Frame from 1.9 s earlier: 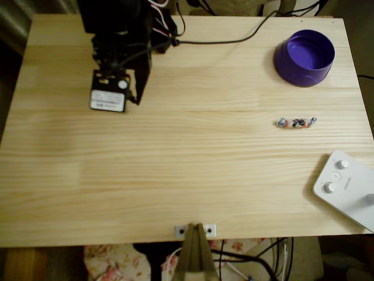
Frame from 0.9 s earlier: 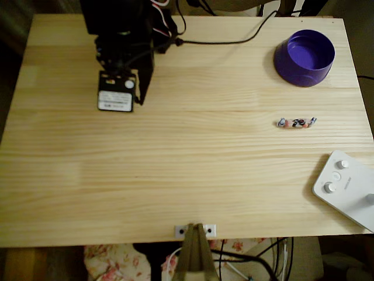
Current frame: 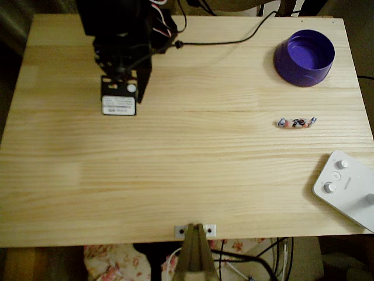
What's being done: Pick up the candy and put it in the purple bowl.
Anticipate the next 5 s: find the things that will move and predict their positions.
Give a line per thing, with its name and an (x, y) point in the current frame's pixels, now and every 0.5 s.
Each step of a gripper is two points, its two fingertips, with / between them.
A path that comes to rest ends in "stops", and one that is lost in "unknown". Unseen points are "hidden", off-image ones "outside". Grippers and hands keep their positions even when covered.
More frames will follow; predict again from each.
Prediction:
gripper: (139, 104)/(139, 104) (139, 104)/(139, 104) (152, 116)/(152, 116) (178, 114)/(178, 114) (222, 100)/(222, 100) (255, 95)/(255, 95) (295, 96)/(295, 96) (311, 104)/(311, 105) (304, 112)/(304, 123) (300, 115)/(301, 133) (302, 114)/(303, 135)

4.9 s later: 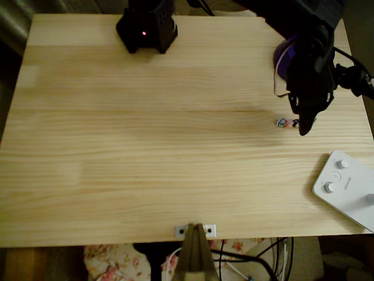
wrapped candy: (297, 123) (297, 123) (297, 123) (297, 123) (297, 123) (296, 121) (305, 111) (321, 58) (329, 20) (308, 55) (307, 53)
gripper: (300, 114)/(301, 135) (300, 115)/(302, 135) (296, 115)/(298, 135) (293, 122)/(293, 139) (293, 121)/(292, 130) (294, 120)/(292, 128) (300, 111)/(298, 118) (330, 49)/(329, 58) (332, 8)/(333, 16) (330, 33)/(330, 42) (331, 40)/(331, 40)

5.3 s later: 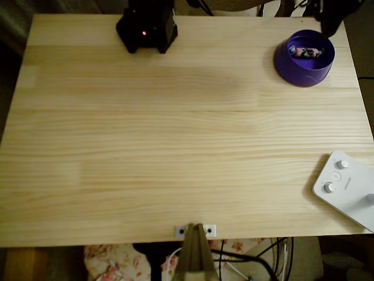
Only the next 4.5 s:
gripper: (329, 37)/(329, 37) (289, 68)/(289, 68) (223, 96)/(223, 96) (171, 97)/(171, 97) (148, 98)/(148, 98) (139, 105)/(139, 105) (136, 108)/(136, 108) (136, 108)/(136, 108) (136, 108)/(136, 108) (129, 108)/(129, 108)

